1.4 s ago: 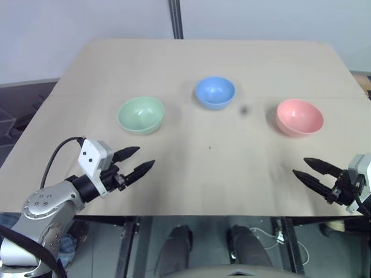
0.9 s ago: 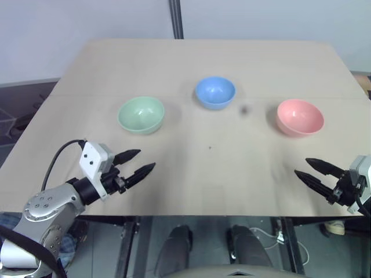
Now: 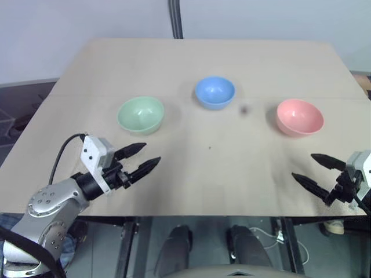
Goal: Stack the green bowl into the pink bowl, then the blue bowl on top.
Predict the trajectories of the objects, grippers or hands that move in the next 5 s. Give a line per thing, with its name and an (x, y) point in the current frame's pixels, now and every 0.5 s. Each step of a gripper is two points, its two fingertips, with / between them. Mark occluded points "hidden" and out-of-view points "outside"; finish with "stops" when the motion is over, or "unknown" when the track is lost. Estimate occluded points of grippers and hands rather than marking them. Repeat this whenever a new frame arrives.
pink bowl: (300, 118) (300, 118) (300, 118) (304, 117) (248, 125) (213, 141) (206, 145) stops
green bowl: (141, 115) (141, 115) (141, 115) (141, 115) (141, 115) (141, 115) (141, 115) (141, 115) (141, 115) (138, 115) (168, 94)
left gripper: (147, 143)/(161, 156) (155, 142)/(167, 157) (157, 144)/(168, 162) (157, 149)/(168, 167) (156, 152)/(167, 170) (157, 150)/(167, 168) (156, 149)/(166, 166) (144, 127)/(159, 139) (140, 122)/(155, 132) (150, 125)/(157, 129) (177, 112)/(182, 117)
right gripper: (311, 155)/(291, 173) (309, 125)/(288, 144) (300, 119)/(281, 139) (293, 126)/(285, 135) (241, 140)/(236, 147) (210, 151)/(207, 164) (230, 134)/(223, 160) (283, 126)/(274, 151) (299, 125)/(288, 150) stops

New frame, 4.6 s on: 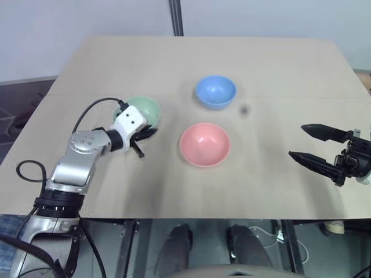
green bowl: (137, 115) (176, 89) (197, 110) (202, 129) (205, 141) (205, 141) (204, 141) (202, 141) (200, 141) stops
blue bowl: (215, 93) (215, 93) (215, 93) (215, 93) (215, 93) (215, 93) (215, 92) (214, 90) (213, 88) (215, 85) (209, 94)
left gripper: (152, 125)/(158, 129) (183, 108)/(188, 114) (200, 123)/(201, 132) (206, 133)/(203, 146) (203, 125)/(202, 140) (154, 112)/(159, 123) (140, 121)/(145, 131) (143, 125)/(148, 134) (145, 129)/(150, 138) (147, 131)/(152, 141) (151, 130)/(155, 140)
right gripper: (301, 127)/(288, 153) (302, 123)/(289, 150) (303, 124)/(290, 151) (304, 126)/(291, 152) (305, 127)/(291, 153) (297, 125)/(282, 147) (275, 98)/(258, 117) (251, 98)/(240, 112) (228, 98)/(221, 108) (213, 101)/(211, 107) (213, 111)/(208, 121)

